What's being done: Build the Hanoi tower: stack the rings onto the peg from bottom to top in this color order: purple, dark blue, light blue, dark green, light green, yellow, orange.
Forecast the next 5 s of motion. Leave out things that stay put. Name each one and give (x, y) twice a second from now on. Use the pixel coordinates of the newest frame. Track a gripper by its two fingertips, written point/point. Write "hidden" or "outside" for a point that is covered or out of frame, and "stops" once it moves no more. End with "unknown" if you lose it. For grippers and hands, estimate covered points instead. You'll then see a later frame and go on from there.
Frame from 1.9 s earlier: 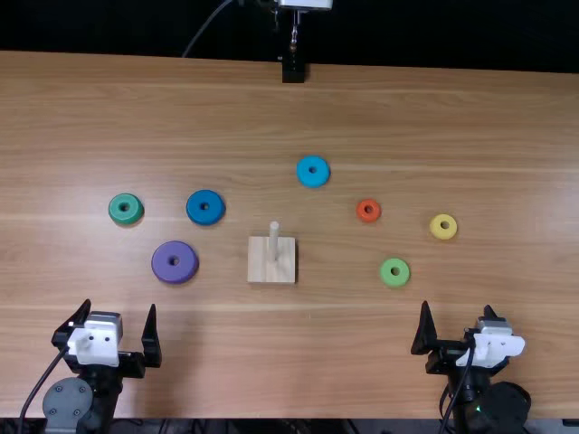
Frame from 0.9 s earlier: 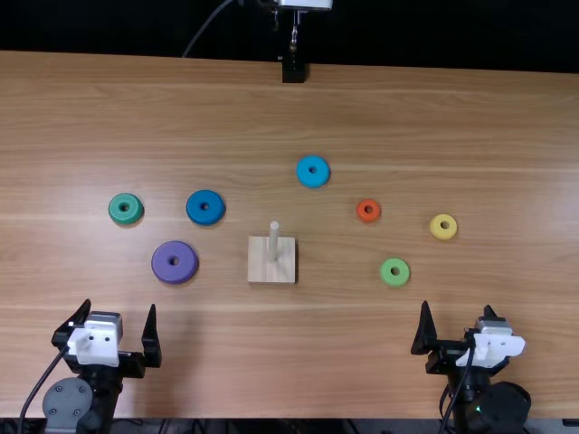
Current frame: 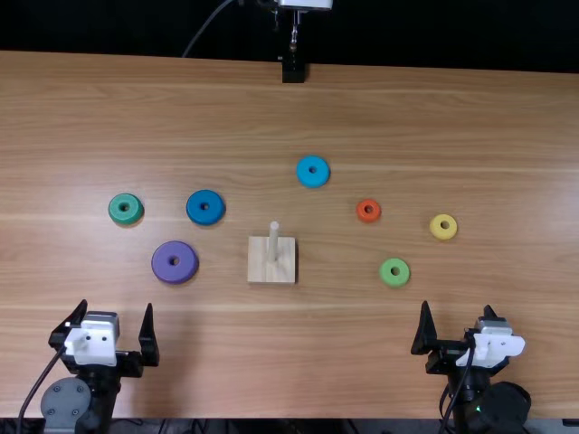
robot's left gripper: (91, 302)/(152, 306) (99, 304)/(159, 312) (83, 282)/(148, 288) (99, 272)/(161, 276) (133, 255)/(188, 265) (141, 252)/(194, 262) (143, 257)/(194, 267) (146, 246)/(197, 255) (146, 250)/(197, 259) (146, 252)/(197, 262) (144, 263)/(195, 272)

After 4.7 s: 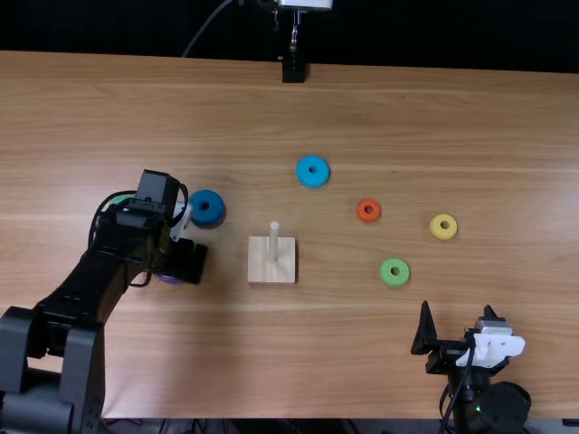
purple ring: (175, 262) (172, 263) (169, 263) (159, 253) hidden hidden hidden hidden hidden hidden (271, 258)
robot's left gripper: (145, 260)/(196, 270) (147, 262)/(193, 271) (148, 267)/(191, 276) (136, 257)/(183, 266) (152, 230)/(203, 245) (194, 214)/(245, 231) (223, 209)/(273, 228) (239, 216)/(287, 235) (245, 219)/(293, 239) (248, 219)/(295, 240) (244, 219)/(298, 242)

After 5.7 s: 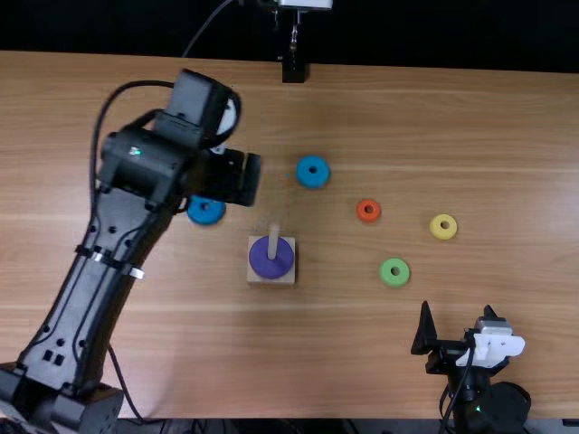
dark blue ring: (205, 207) (205, 207) (205, 207) (205, 207) (205, 207) (202, 209) (198, 211) (196, 213) (213, 217) (231, 221) (246, 224)
robot's left gripper: (189, 166)/(251, 178) (166, 195)/(224, 208) (180, 200)/(230, 216) (177, 205)/(226, 222) (183, 195)/(230, 211) (179, 196)/(227, 211) (180, 196)/(215, 207) (173, 206)/(210, 217) (172, 192)/(215, 200) (195, 203)/(240, 211) (229, 218)/(273, 228)

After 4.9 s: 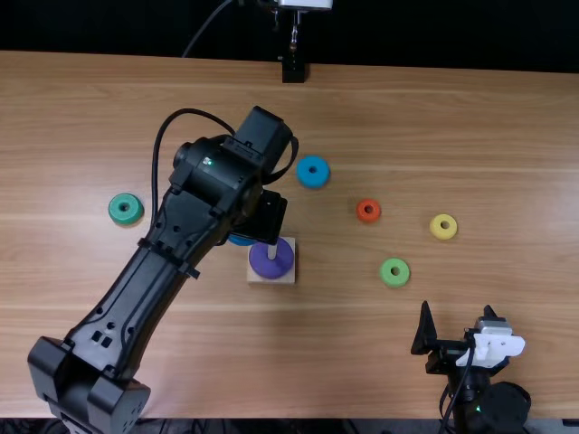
dark blue ring: (243, 224) (254, 223) (265, 223) (271, 222) (271, 238) (271, 254) stops
robot's left gripper: (222, 215)/(267, 225) (235, 215)/(280, 224) (247, 213)/(292, 223) (252, 213)/(297, 223) (253, 213)/(297, 223) (244, 218)/(298, 230) (241, 204)/(299, 216) (128, 150)/(195, 148) (85, 241)/(150, 239) (95, 298)/(156, 302) (96, 304)/(155, 307)

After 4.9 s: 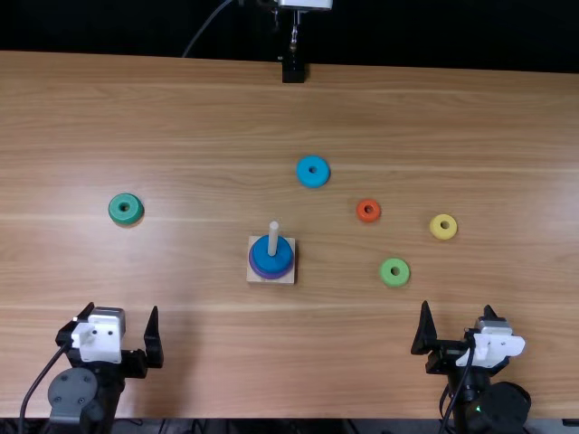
robot's right gripper: (425, 302)/(485, 304) (425, 302)/(485, 304) (425, 302)/(485, 304) (425, 302)/(485, 304) (425, 302)/(485, 304) (425, 302)/(485, 304) (448, 287)/(514, 291) (413, 224)/(484, 212) (331, 189)/(388, 173) (304, 167)/(355, 154) (289, 169)/(337, 157)

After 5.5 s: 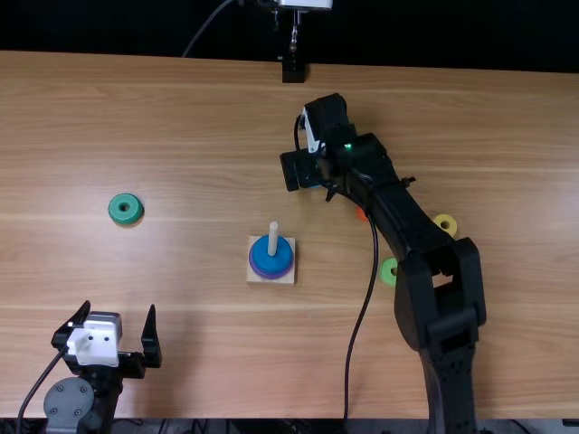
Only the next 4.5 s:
light blue ring: (313, 171) (313, 171) (313, 171) (313, 171) (313, 171) hidden hidden hidden (289, 178) (280, 192)
robot's right gripper: (285, 168)/(331, 156) (287, 177)/(333, 165) (285, 173)/(331, 161) (286, 177)/(332, 165) (291, 178)/(322, 169) (292, 178)/(322, 170) (288, 179)/(318, 170) (281, 170)/(315, 158) (277, 198)/(313, 181) (273, 224)/(309, 204)

